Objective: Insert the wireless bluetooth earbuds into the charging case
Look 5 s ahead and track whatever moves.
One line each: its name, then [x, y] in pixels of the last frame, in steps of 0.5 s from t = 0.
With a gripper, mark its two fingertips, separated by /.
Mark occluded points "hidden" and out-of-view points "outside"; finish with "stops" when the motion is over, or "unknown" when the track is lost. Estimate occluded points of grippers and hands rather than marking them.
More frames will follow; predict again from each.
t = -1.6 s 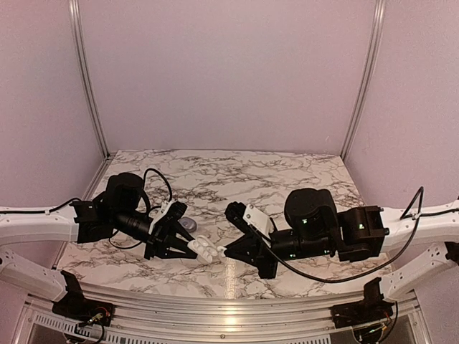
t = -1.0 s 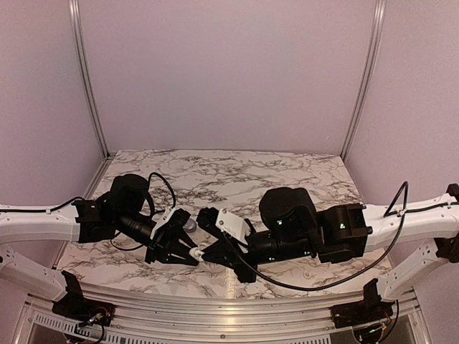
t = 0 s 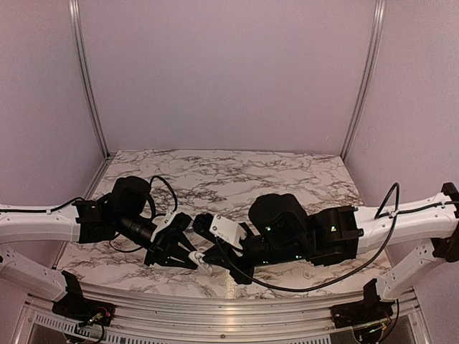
white charging case: [202, 261] [200, 262] [199, 263] [200, 261] [203, 261] [205, 257] [206, 250] [206, 250] [206, 250] [206, 249] [204, 237]
white earbud: [200, 257] [198, 259] [196, 260] [195, 258] [197, 258] [199, 255] [200, 249] [200, 249] [200, 249] [200, 248] [199, 236]
white earbud: [307, 274] [307, 274] [307, 274] hidden [307, 274] [307, 274] hidden hidden hidden hidden [229, 259]
robot's left gripper: [200, 259]/[197, 266] [199, 261]/[196, 267] [197, 263]/[194, 269] [199, 260]/[196, 267] [199, 261]/[196, 268] [201, 255]/[199, 261] [202, 250]/[199, 257] [202, 250]/[199, 257] [202, 249]/[199, 256] [202, 249]/[199, 256] [200, 237]/[199, 245]
robot's right gripper: [204, 259]/[204, 259] [201, 261]/[201, 261] [198, 262]/[198, 262] [196, 264]/[200, 255] [200, 251]/[206, 241] [244, 247]/[260, 235] [287, 269]/[300, 264] [300, 283]/[312, 277] [306, 278]/[314, 274] [313, 273]/[313, 273] [272, 257]/[272, 257]

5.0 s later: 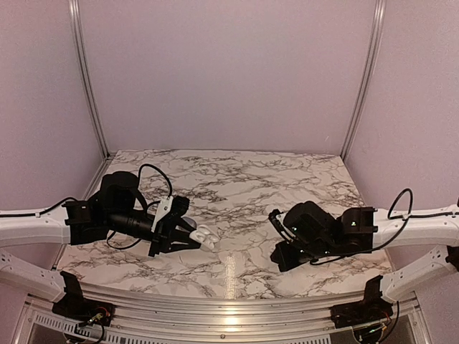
white charging case: [204, 237] [204, 236] [204, 236] [204, 235] [203, 235] [202, 236] [202, 236] [202, 235] [197, 227] [196, 223] [196, 223]
white earbud: [199, 236] [199, 235] [199, 234] [199, 234] [198, 234] [197, 234] [197, 234] [197, 232] [193, 224] [191, 220] [191, 220]
robot's left gripper: [200, 237]/[199, 245] [199, 236]/[199, 243] [199, 236]/[199, 243] [199, 235]/[199, 242] [198, 235]/[198, 242] [198, 235]/[198, 243] [198, 235]/[198, 243] [198, 235]/[198, 242] [191, 224]/[192, 231] stops
robot's right gripper: [272, 257]/[272, 257] [234, 268]/[234, 268] [233, 267]/[236, 266] [238, 266]/[244, 263] [222, 258]/[234, 250] [218, 258]/[230, 250] [227, 267]/[239, 259] [229, 265]/[240, 258] [227, 263]/[239, 257] [222, 265]/[233, 259] [209, 281]/[220, 275]

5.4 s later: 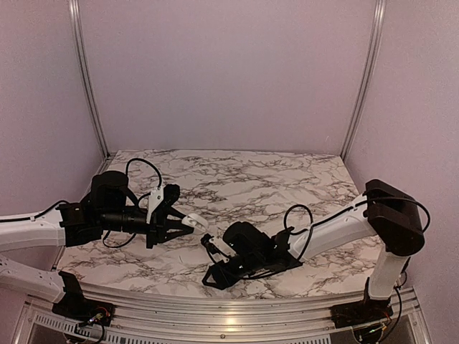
white charging case: [196, 223] [194, 222] [193, 220] [191, 216] stops
white earbud: [191, 220] [190, 219] [188, 218] [186, 213] stops
robot's left gripper: [190, 222]/[192, 229] [190, 221]/[191, 228] [189, 220]/[190, 227] [185, 215]/[187, 221] stops
robot's right gripper: [203, 282]/[214, 276] [214, 272]/[222, 267] [206, 265]/[212, 259] [204, 264]/[206, 261] [215, 266]/[218, 264] [221, 273]/[227, 268] [204, 261]/[212, 253] [206, 275]/[211, 268] [224, 278]/[228, 273] [216, 281]/[222, 275] [203, 278]/[211, 274]

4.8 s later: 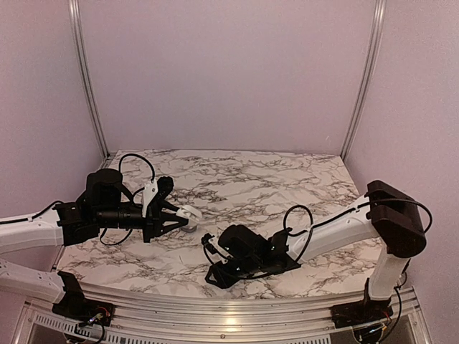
white charging case: [189, 214] [189, 215] [189, 215] [189, 215] [189, 215] [189, 215] [189, 215] [189, 215] [191, 224] [193, 233] [193, 240]
white earbud: [185, 211] [184, 212] [184, 212] [184, 212] [184, 212] [184, 212] [184, 212] [184, 212] [186, 221] [187, 230] [187, 237]
white earbud: hidden hidden hidden [229, 259] [229, 259] [229, 260] [227, 263] [230, 263] [212, 258] [199, 254] [200, 250]
robot's left gripper: [184, 214]/[186, 220] [184, 215]/[185, 221] [184, 215]/[185, 221] [184, 215]/[185, 221] [184, 215]/[185, 221] [184, 215]/[185, 221] [184, 214]/[185, 220] [184, 215]/[186, 221] [187, 224]/[187, 230] [189, 234]/[188, 240] [190, 239]/[188, 246]
robot's right gripper: [206, 280]/[214, 276] [207, 274]/[215, 270] [223, 270]/[231, 266] [228, 268]/[235, 265] [232, 263]/[239, 261] [234, 264]/[239, 262] [228, 262]/[230, 261] [231, 262]/[231, 262] [211, 260]/[212, 260] [200, 253]/[200, 253] [203, 248]/[203, 247]

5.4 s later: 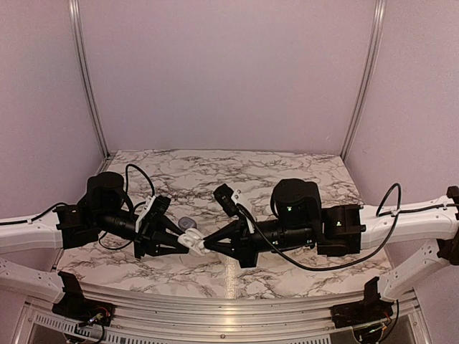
white charging case: [193, 242] [192, 242] [189, 240] [187, 243] [186, 242] [184, 241] [183, 240] [184, 236] [186, 234] [186, 239] [186, 247]
white earbud: [187, 240] [185, 241] [183, 240] [181, 241] [179, 240] [178, 239] [176, 238] [176, 235] [177, 233] [178, 238] [180, 244]
white earbud: [203, 246] [200, 246] [197, 246] [193, 248] [191, 247] [189, 247] [188, 246] [189, 243] [191, 240] [192, 246] [193, 253]
robot's left gripper: [190, 242]/[188, 249] [189, 244]/[187, 251] [188, 241]/[185, 249] [186, 244]/[183, 251] [185, 243]/[182, 250] [182, 240]/[180, 248] [181, 240]/[178, 248] [181, 236]/[179, 244] [182, 234]/[179, 242] [183, 242]/[181, 250] [183, 244]/[180, 252]
robot's right gripper: [205, 245]/[205, 245] [205, 246]/[205, 246] [201, 245]/[201, 245] [197, 248]/[197, 248] [194, 248]/[194, 248] [193, 247]/[193, 247] [190, 249]/[190, 248] [190, 253]/[194, 243] [206, 233]/[210, 221] [201, 225]/[203, 223] [191, 240]/[193, 238]

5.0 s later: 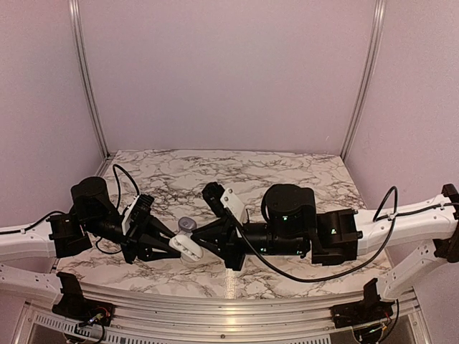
white charging case: [186, 247] [189, 243] [192, 238] hidden hidden [195, 244] [196, 230] [195, 231] [194, 235] [194, 236] [194, 239]
white earbud: [180, 244] [185, 239] [190, 234] hidden hidden [193, 241] [194, 227] [191, 229] [189, 232] [190, 234] [190, 236]
white earbud: [193, 254] [195, 248] [197, 242] hidden hidden [200, 249] [202, 234] [200, 238] [197, 240] [198, 242] [199, 245]
robot's left gripper: [183, 244]/[180, 252] [188, 241]/[186, 248] [189, 234]/[189, 240] [190, 237]/[192, 242] [190, 236]/[192, 241] [194, 243]/[194, 248] [195, 227]/[194, 233] [191, 230]/[190, 237] [192, 235]/[190, 242] [193, 236]/[191, 243] [194, 240]/[191, 247]
robot's right gripper: [191, 240]/[193, 238] [187, 237]/[188, 236] [194, 234]/[195, 234] [195, 232]/[195, 232] [195, 235]/[195, 235] [200, 240]/[204, 237] [196, 267]/[201, 260] [198, 255]/[199, 254] [197, 244]/[198, 243] [201, 241]/[202, 240] [198, 238]/[199, 237]

